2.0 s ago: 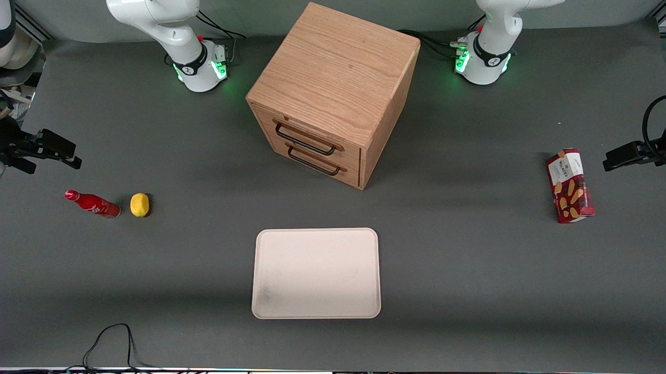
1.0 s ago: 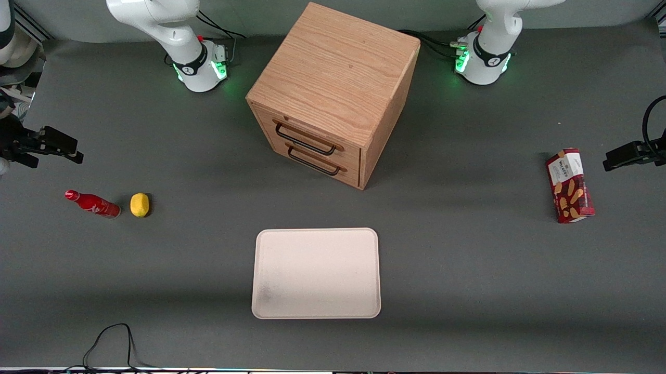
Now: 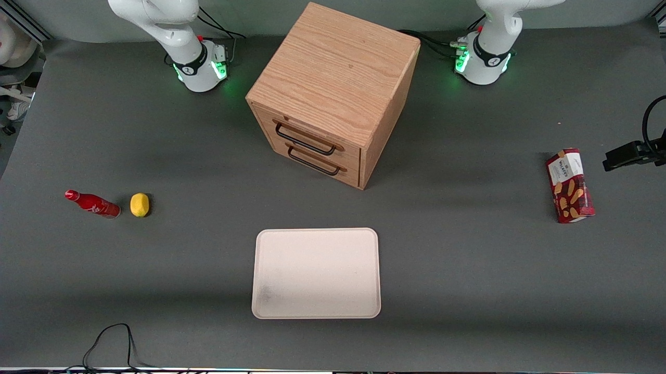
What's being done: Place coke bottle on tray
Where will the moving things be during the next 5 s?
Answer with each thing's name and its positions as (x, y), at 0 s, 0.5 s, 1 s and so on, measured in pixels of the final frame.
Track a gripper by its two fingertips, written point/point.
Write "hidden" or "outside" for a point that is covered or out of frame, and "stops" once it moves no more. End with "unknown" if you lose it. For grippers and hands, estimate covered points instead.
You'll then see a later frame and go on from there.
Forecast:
gripper: outside outside outside/(0, 149) outside/(6, 149) outside/(8, 152) outside/(25, 162) (13, 182)/(47, 176) (36, 193)/(67, 186) (54, 201)/(83, 193) (61, 203)/(90, 196) (68, 204)/(88, 199)

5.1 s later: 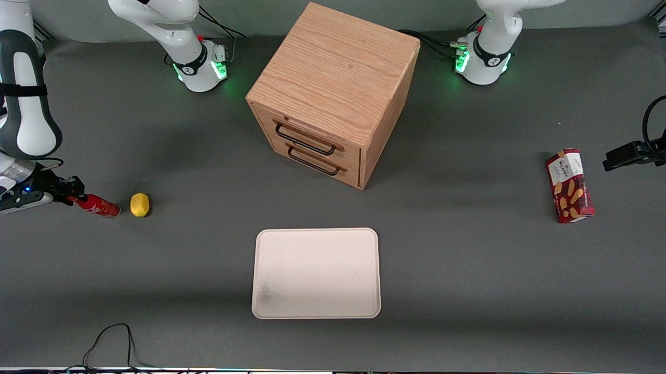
red coke bottle: (95, 205) (92, 205) (63, 203) (23, 184) (31, 181) (101, 200) (189, 217) (242, 233) (255, 258) (266, 278) (272, 290)
gripper: (72, 204)/(86, 200) (74, 205)/(84, 202) (38, 203)/(49, 199) outside outside (70, 200)/(85, 194) (180, 221)/(194, 218) (222, 227)/(236, 225) (237, 258)/(250, 256) (254, 279)/(266, 278) (259, 287)/(271, 286)

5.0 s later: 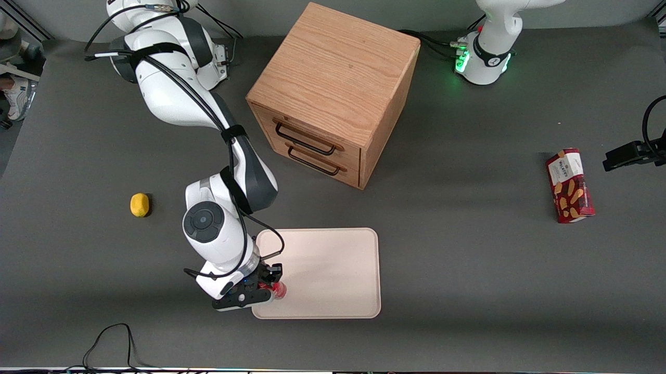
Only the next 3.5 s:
gripper: (260, 287)/(271, 286) (258, 289)/(272, 286) (236, 279)/(271, 273) (156, 222)/(196, 220) (78, 163)/(115, 164) (54, 164)/(92, 161) (42, 158)/(83, 154) (41, 155)/(82, 152)

